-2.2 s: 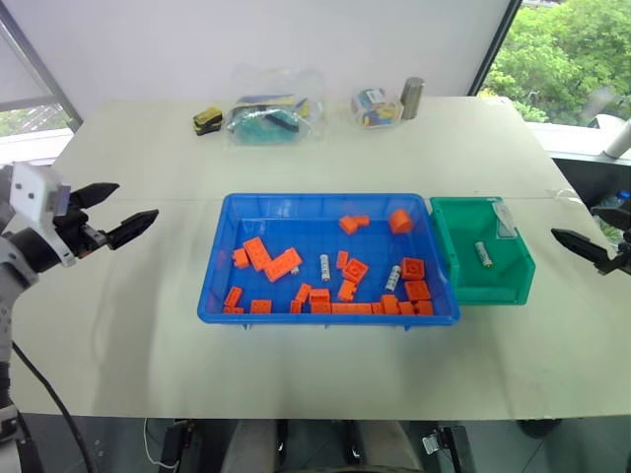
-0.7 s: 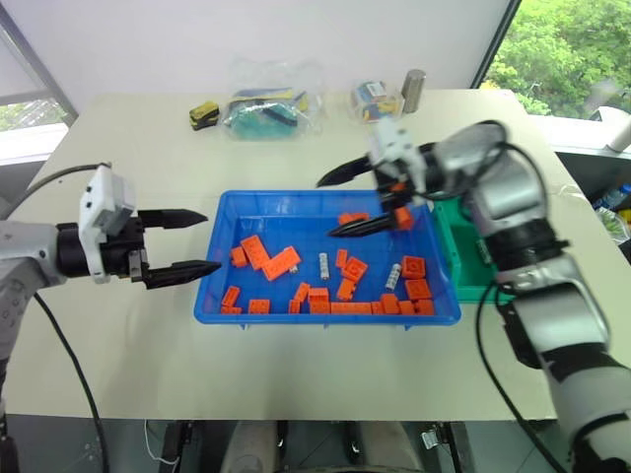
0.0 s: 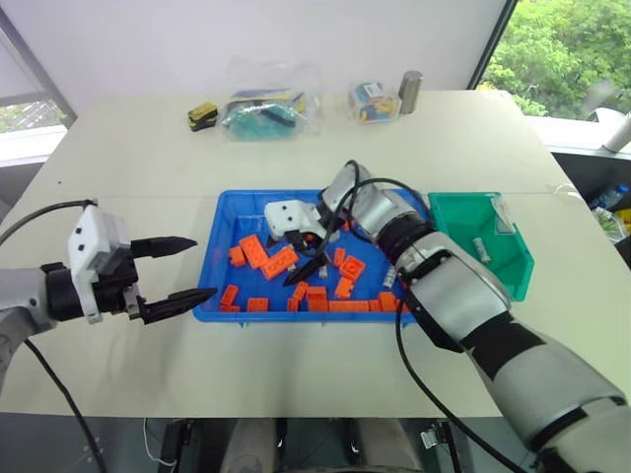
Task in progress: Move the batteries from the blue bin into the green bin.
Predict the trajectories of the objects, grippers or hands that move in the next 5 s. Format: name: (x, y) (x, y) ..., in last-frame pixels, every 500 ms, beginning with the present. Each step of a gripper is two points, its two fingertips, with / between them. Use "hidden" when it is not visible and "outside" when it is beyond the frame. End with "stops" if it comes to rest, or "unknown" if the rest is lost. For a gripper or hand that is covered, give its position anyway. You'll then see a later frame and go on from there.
white battery: (288, 260) hidden hidden hidden (275, 262) (273, 262) (274, 263) (279, 263) (318, 245) (439, 203) (477, 255)
long orange brick: (279, 262) (277, 263) (274, 264) (270, 266) (249, 275) (237, 280) (237, 280) (237, 280) stops
left gripper: (197, 242)/(218, 290) (199, 238)/(219, 285) (202, 235)/(222, 281) (204, 232)/(224, 278) (205, 227)/(225, 274) (213, 222)/(232, 268) (219, 219)/(237, 263) (222, 219)/(239, 262) (231, 223)/(247, 267) (258, 226)/(270, 272) (269, 223)/(278, 270)
right gripper: (283, 285)/(267, 243) (281, 283)/(268, 247) (278, 279)/(269, 249) (274, 276)/(268, 251) (242, 273)/(239, 250) (252, 254)/(264, 226) (270, 253)/(287, 225) (271, 265)/(281, 244) (308, 246)/(313, 238) (423, 193)/(438, 186) (418, 219)/(457, 202)

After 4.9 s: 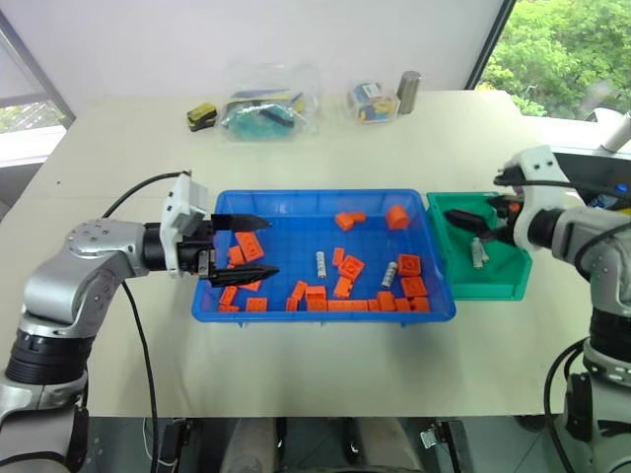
white battery: (321, 264) (321, 264) (319, 264) (320, 263) (320, 260) (320, 260) (319, 261) (313, 260) (314, 249) (439, 196) (463, 244)
small orange brick: (338, 257) (338, 257) (336, 259) (334, 261) (333, 260) (332, 261) (330, 263) (334, 269) stops
left gripper: (270, 223)/(279, 269) (266, 226)/(275, 272) (259, 224)/(271, 270) (257, 220)/(270, 266) (256, 219)/(269, 265) (256, 223)/(269, 268) (256, 218)/(268, 265) (255, 216)/(268, 263) (254, 210)/(267, 256) (259, 216)/(270, 261) (268, 213)/(277, 258)
right gripper: (444, 214)/(486, 199) (314, 241)/(340, 216) (303, 269)/(328, 239) (305, 272)/(324, 244) (306, 269)/(321, 244) (300, 271)/(318, 243) (302, 273)/(316, 249) (306, 264)/(312, 254) (306, 252)/(314, 244) (429, 199)/(439, 194) (446, 205)/(472, 192)

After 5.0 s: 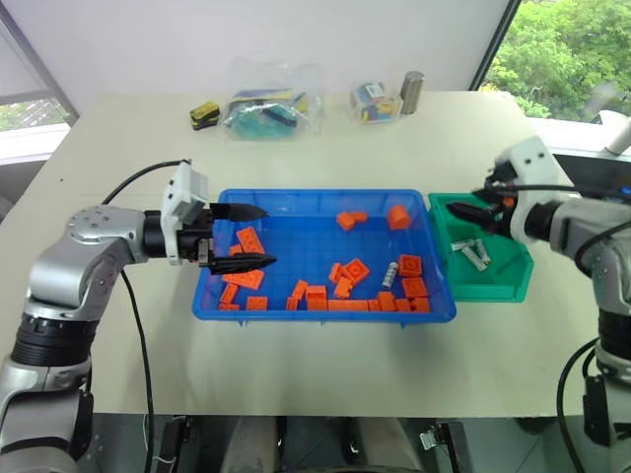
white battery: (390, 276) (393, 277) (393, 275) (395, 272) (395, 265) (392, 261) (394, 262) (395, 261) (394, 261) hidden (396, 261)
right gripper: (446, 205)/(472, 192) (387, 270)/(398, 228) (385, 289)/(389, 247) (393, 286)/(394, 246) (397, 282)/(394, 249) (387, 275)/(383, 255) (377, 281)/(372, 261) (400, 275)/(387, 257) (404, 271)/(385, 252) (398, 273)/(383, 253) (385, 260)/(386, 219)

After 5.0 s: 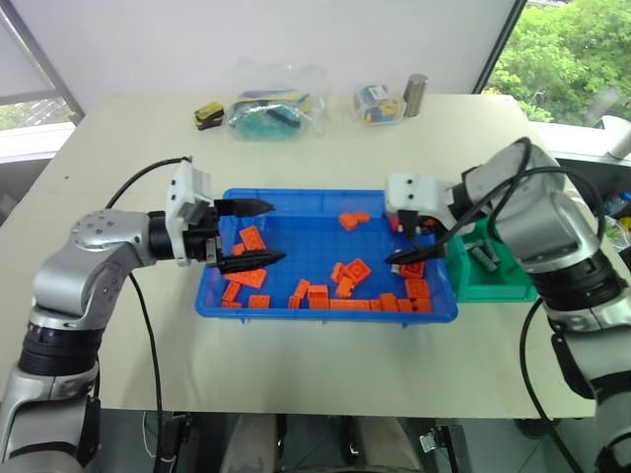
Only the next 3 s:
white battery: (396, 261) (395, 260) (397, 261) (396, 262) (390, 259) (376, 226) hidden
left gripper: (274, 207)/(286, 254) (287, 205)/(296, 251) (283, 205)/(294, 251) (282, 205)/(293, 250) (281, 202)/(292, 247) (281, 200)/(291, 245) (261, 189)/(272, 232)
right gripper: (385, 260)/(386, 219) (397, 273)/(402, 235) (391, 275)/(394, 241) (389, 278)/(389, 247) (384, 274)/(385, 248) (367, 239)/(377, 212) (451, 215)/(474, 200)

